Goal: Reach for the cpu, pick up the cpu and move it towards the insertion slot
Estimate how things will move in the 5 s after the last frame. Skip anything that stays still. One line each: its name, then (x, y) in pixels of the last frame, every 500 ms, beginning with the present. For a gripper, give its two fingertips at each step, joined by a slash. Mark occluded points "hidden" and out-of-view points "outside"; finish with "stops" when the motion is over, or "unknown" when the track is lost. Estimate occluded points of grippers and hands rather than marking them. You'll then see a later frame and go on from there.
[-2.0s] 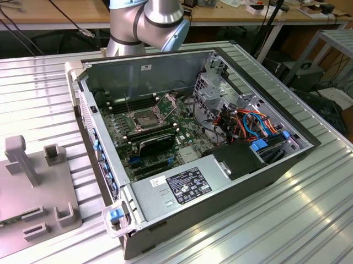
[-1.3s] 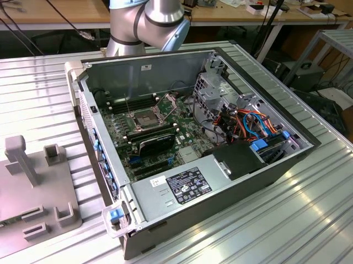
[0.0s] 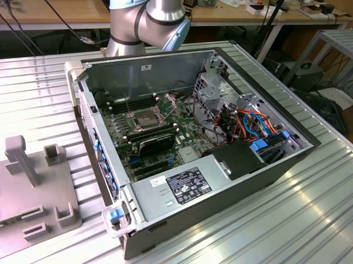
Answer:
gripper: outside outside outside outside outside (11, 99)/outside (18, 98)/outside (19, 98)/outside (20, 98)/outside (22, 98)/outside (25, 98)/outside

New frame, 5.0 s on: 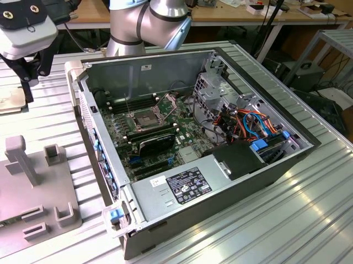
square metal-topped CPU: (7, 101) (11, 100) (15, 100) (19, 99) (22, 99) (25, 99) (30, 98) (35, 98) (39, 97) (41, 97) (42, 97)
gripper: (25, 98)/outside (29, 97)/outside (34, 97)/outside (36, 97)/outside (40, 96)/(1, 101) (44, 96)/(5, 101) (48, 95)/(11, 100) (52, 95)/(15, 99) (56, 94)/(19, 99) (58, 94)/(22, 99) (59, 94)/(23, 98)

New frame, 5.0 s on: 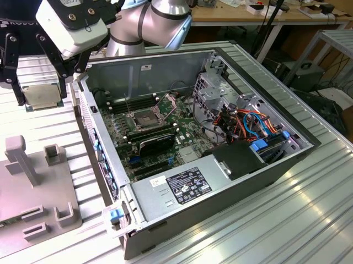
square metal-topped CPU: (42, 97) (45, 96) (48, 96) (51, 96) (56, 95) (62, 94) (66, 93) (70, 93) (74, 92) (79, 91) (83, 90)
gripper: (59, 94)/(23, 98) (60, 94)/(24, 98) (63, 93)/(27, 98) (67, 92)/(32, 97) (72, 92)/(37, 96) (76, 91)/(42, 95) (81, 90)/(48, 95) (84, 90)/(52, 94) (89, 89)/(57, 93) (92, 89)/(61, 93) (96, 88)/(65, 92)

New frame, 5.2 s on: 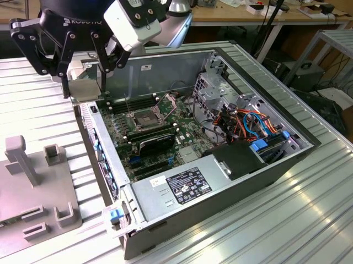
square metal-topped CPU: (85, 90) (92, 89) (98, 87) (105, 86) (111, 84) (117, 80) (122, 77) (126, 75) (129, 73) (132, 71) (135, 70)
gripper: (98, 88)/(67, 92) (101, 88)/(70, 91) (107, 87)/(77, 91) (116, 85)/(87, 89) (124, 81)/(97, 84) (129, 78)/(104, 81) (133, 75)/(108, 78) (136, 73)/(112, 75) (138, 71)/(115, 73) (141, 69)/(118, 72) (144, 69)/(121, 71)

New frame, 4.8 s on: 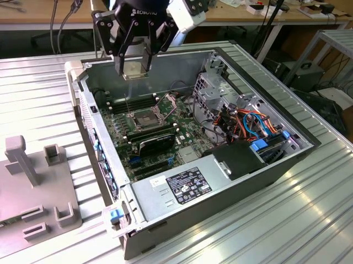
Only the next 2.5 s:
square metal-topped CPU: (134, 70) (137, 70) (141, 69) (147, 67) (149, 65) (151, 63)
gripper: (143, 69)/(120, 71) (145, 69)/(123, 71) (150, 68)/(128, 71) (155, 65)/(135, 67) (156, 63)/(137, 65) (158, 62)/(138, 64)

